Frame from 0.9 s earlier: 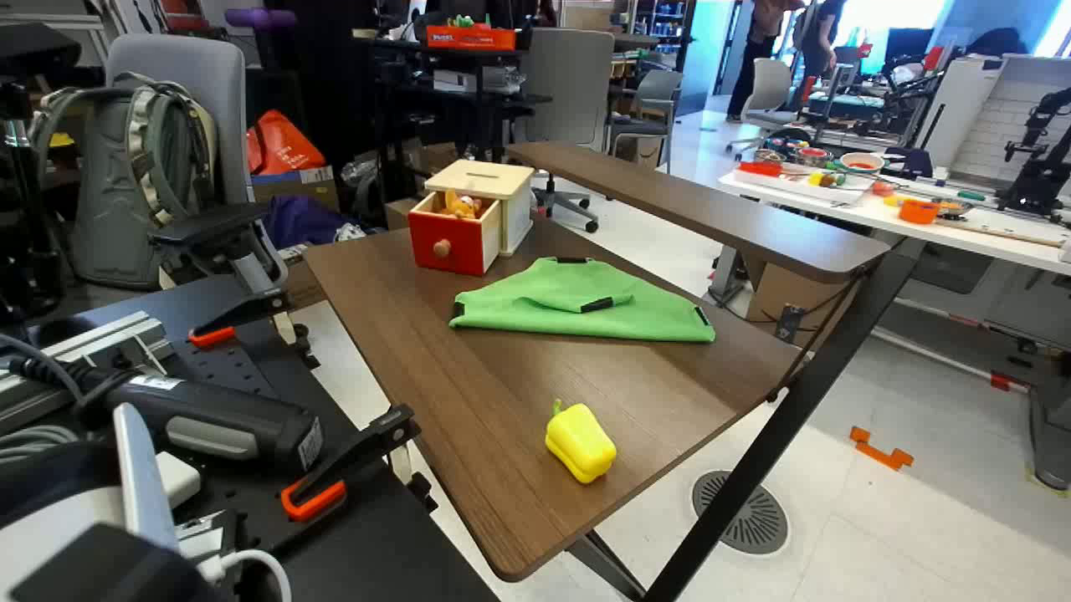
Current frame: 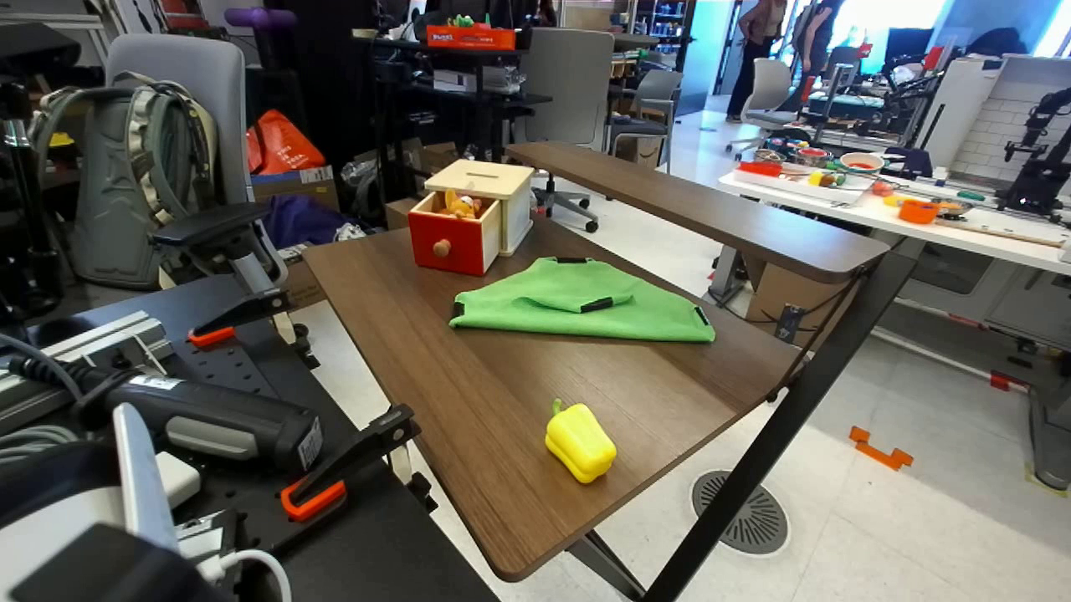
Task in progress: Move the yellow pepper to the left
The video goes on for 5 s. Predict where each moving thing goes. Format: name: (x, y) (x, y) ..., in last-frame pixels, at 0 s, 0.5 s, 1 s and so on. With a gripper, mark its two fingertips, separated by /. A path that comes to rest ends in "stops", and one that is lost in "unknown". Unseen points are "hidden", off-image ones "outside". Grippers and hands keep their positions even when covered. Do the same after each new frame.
gripper: outside outside (530, 49)/(544, 4) (577, 235)/(610, 185) (559, 313)/(609, 268) (554, 325)/(608, 281) (548, 333)/(602, 290) (538, 380)/(592, 333) (546, 433)/(607, 382) (558, 464)/(603, 425) (566, 463)/(596, 437)

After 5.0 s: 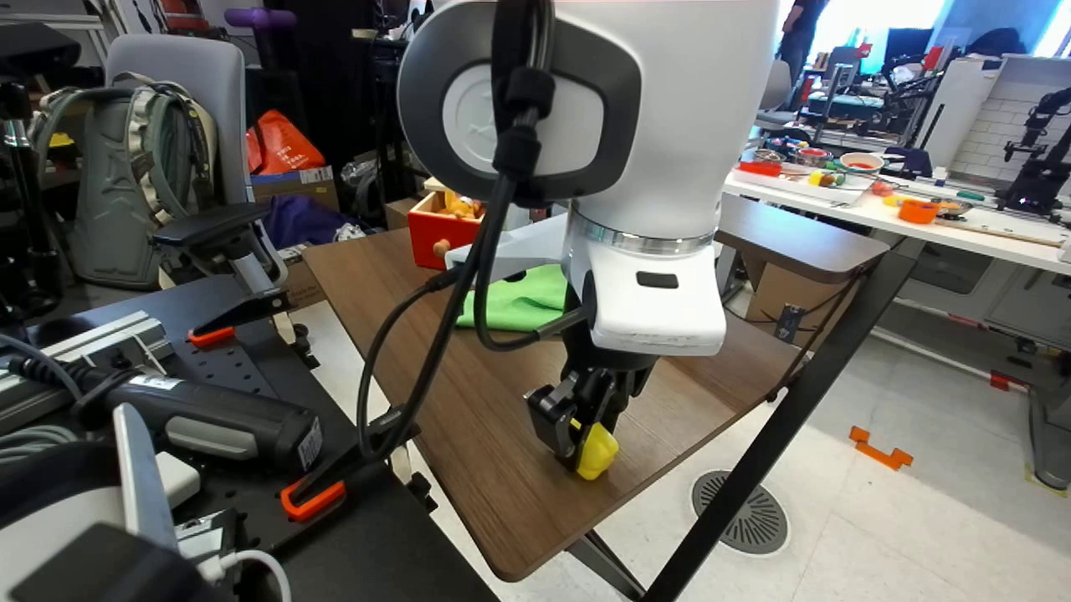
yellow bell pepper: (586, 441) (551, 444) (499, 386) (464, 306) (425, 259) (409, 253) (415, 291) (424, 300) stops
gripper: (566, 463)/(596, 437) (533, 470)/(564, 439) (483, 413)/(516, 380) (456, 324)/(480, 297) (422, 276)/(439, 254) (408, 266)/(421, 248) (414, 303)/(425, 287) (424, 311)/(437, 291) (421, 314)/(441, 283) (411, 299)/(436, 262) (398, 277)/(427, 235)

